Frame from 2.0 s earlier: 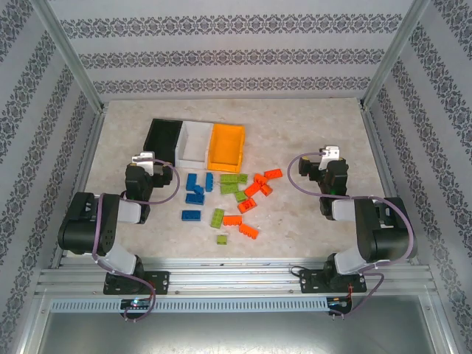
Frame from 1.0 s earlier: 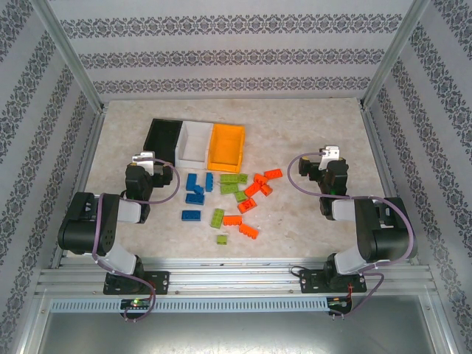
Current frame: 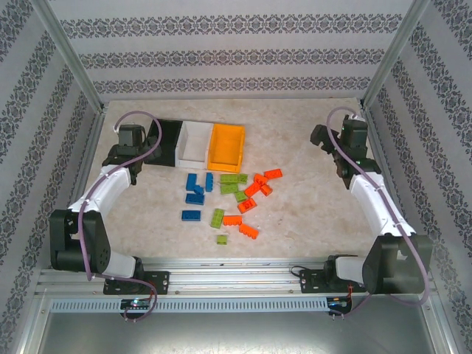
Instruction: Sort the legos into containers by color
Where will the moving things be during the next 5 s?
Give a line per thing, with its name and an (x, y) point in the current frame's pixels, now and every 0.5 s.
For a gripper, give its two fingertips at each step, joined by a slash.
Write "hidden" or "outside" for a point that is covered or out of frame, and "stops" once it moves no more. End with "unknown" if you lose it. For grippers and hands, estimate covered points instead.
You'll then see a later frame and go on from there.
long orange brick: (273, 174) (273, 174) (273, 174) (273, 174) (273, 174) (273, 174) (273, 174) (273, 174) (273, 175) (274, 156) (241, 144)
robot's left gripper: (125, 153)/(151, 144) (146, 161)/(169, 152) (180, 154)/(202, 148) (181, 156)/(203, 151) (175, 160)/(198, 155) (173, 165)/(197, 159) (173, 165)/(197, 159) (170, 165)/(194, 160) (169, 165)/(192, 159) (169, 161)/(192, 156) (171, 159)/(194, 154)
robot's right gripper: (319, 131)/(343, 142) (280, 160)/(304, 167) (270, 171)/(289, 177) (272, 168)/(284, 182) (270, 171)/(279, 185) (270, 172)/(277, 184) (270, 170)/(278, 183) (268, 168)/(276, 181) (272, 175)/(276, 182) (277, 162)/(283, 169) (230, 126)/(237, 131)

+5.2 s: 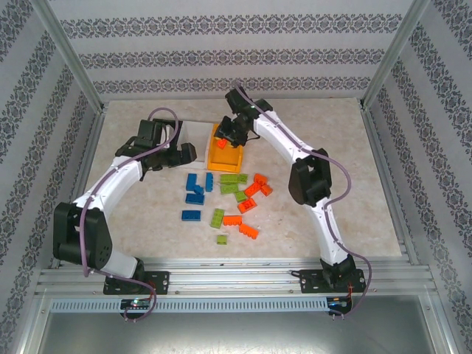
black bin: (162, 142) (170, 143) (178, 144) (187, 145) stops
white bin: (194, 145) (202, 145) (209, 145) (219, 145) stops
orange bin: (226, 148) (234, 147) (242, 146) (251, 145) stops
long orange brick: (223, 142) (233, 144) (242, 146) (252, 148) (254, 148) stops
small orange brick: (265, 190) (265, 190) (265, 190) (265, 190) (265, 190) (268, 190) (271, 190) (275, 186) (268, 172) (254, 152) (249, 157)
robot's right gripper: (219, 138)/(227, 143) (223, 146)/(231, 151) (239, 145)/(248, 149) (244, 143)/(255, 149) (257, 160)/(270, 162) (256, 191)/(270, 189) (267, 193)/(277, 191) (274, 191)/(277, 190) (268, 165)/(272, 165) (248, 148)/(258, 149) (259, 157)/(274, 159)

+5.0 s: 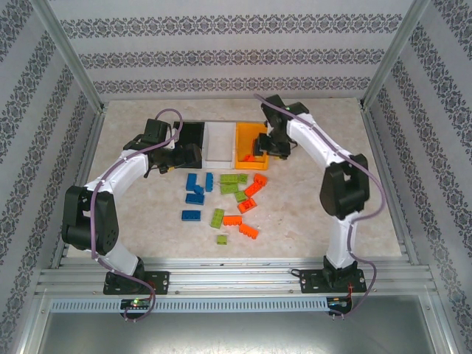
orange brick: (260, 179) (260, 179) (260, 179) (262, 178) (263, 165) (259, 144) (256, 140) stops
robot's left gripper: (176, 165)/(198, 157) (178, 165)/(199, 157) (176, 166)/(197, 158) (175, 166)/(197, 158) (175, 167)/(197, 159) (174, 168)/(196, 160) (173, 174)/(195, 165) (185, 175)/(206, 167) stops
robot's right gripper: (258, 156)/(273, 159) (257, 175)/(273, 179) (254, 173)/(269, 180) (257, 176)/(268, 181) (261, 164)/(272, 170) (255, 138)/(266, 144) (252, 140)/(271, 147) (249, 176)/(270, 179) (239, 209)/(259, 205) (240, 208)/(258, 202) (243, 207)/(259, 202)

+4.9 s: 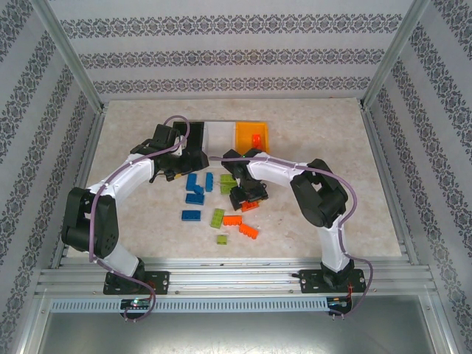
long orange brick: (249, 205) (267, 203) (265, 169) (261, 147) (256, 148) (250, 149) stops
robot's left gripper: (184, 173)/(205, 165) (184, 173)/(205, 165) (184, 172)/(206, 165) (176, 166)/(197, 158) (161, 168)/(183, 159) (173, 175)/(194, 171) (195, 182)/(213, 180) (205, 177)/(216, 176) (206, 177)/(216, 177) (200, 180)/(214, 180) (203, 181)/(215, 181)
robot's right gripper: (241, 207)/(258, 202) (260, 205)/(274, 202) (265, 171)/(280, 173) (245, 140)/(259, 145) (239, 137)/(252, 143) (243, 139)/(258, 147) (249, 143)/(266, 150) (259, 159)/(276, 166) stops

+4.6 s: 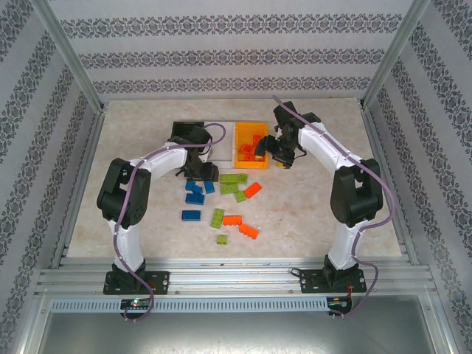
long orange brick: (249, 231) (249, 231) (249, 231) (249, 231) (249, 231) (249, 231) (249, 231) (253, 230) (254, 205) (252, 166) (247, 140)
blue brick: (209, 184) (209, 185) (209, 182) (208, 165) (214, 159) (222, 155) stops
robot's left gripper: (201, 180)/(213, 180) (203, 181)/(216, 181) (206, 183)/(214, 183) (205, 164)/(213, 164) (214, 141)/(222, 141) (214, 147)/(226, 147) (205, 147)/(219, 147) (192, 168)/(206, 168) (185, 174)/(200, 174) (185, 176)/(200, 175) (193, 192)/(211, 193)
robot's right gripper: (259, 157)/(276, 165) (259, 157)/(276, 165) (260, 157)/(277, 165) (259, 159)/(276, 167) (256, 189)/(275, 192) (244, 224)/(260, 215) (242, 232)/(256, 223) (249, 233)/(256, 229) (261, 223)/(266, 221) (255, 149)/(260, 151) (244, 135)/(248, 137)

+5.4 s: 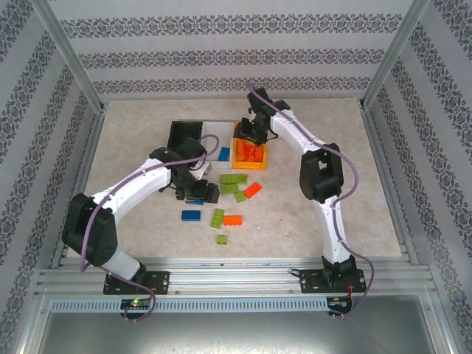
small green brick: (222, 240) (222, 240) (222, 240) (222, 240) (223, 240) (223, 240) (226, 237) (220, 193) (216, 149) (204, 136) (190, 139)
robot's left gripper: (195, 199)/(214, 201) (202, 212)/(221, 215) (212, 227)/(233, 232) (219, 239)/(237, 242) (217, 239)/(235, 242) (217, 240)/(229, 242) (222, 234)/(232, 236) (217, 202)/(225, 203) (210, 143)/(217, 143) (202, 137)/(209, 136) (185, 137)/(192, 136)
robot's right gripper: (238, 138)/(248, 142) (249, 142)/(263, 147) (266, 170)/(282, 175) (269, 170)/(284, 175) (271, 175)/(286, 180) (270, 175)/(285, 181) (272, 173)/(287, 179) (272, 173)/(286, 179) (266, 174)/(280, 180) (266, 179)/(281, 185) (259, 185)/(275, 189)

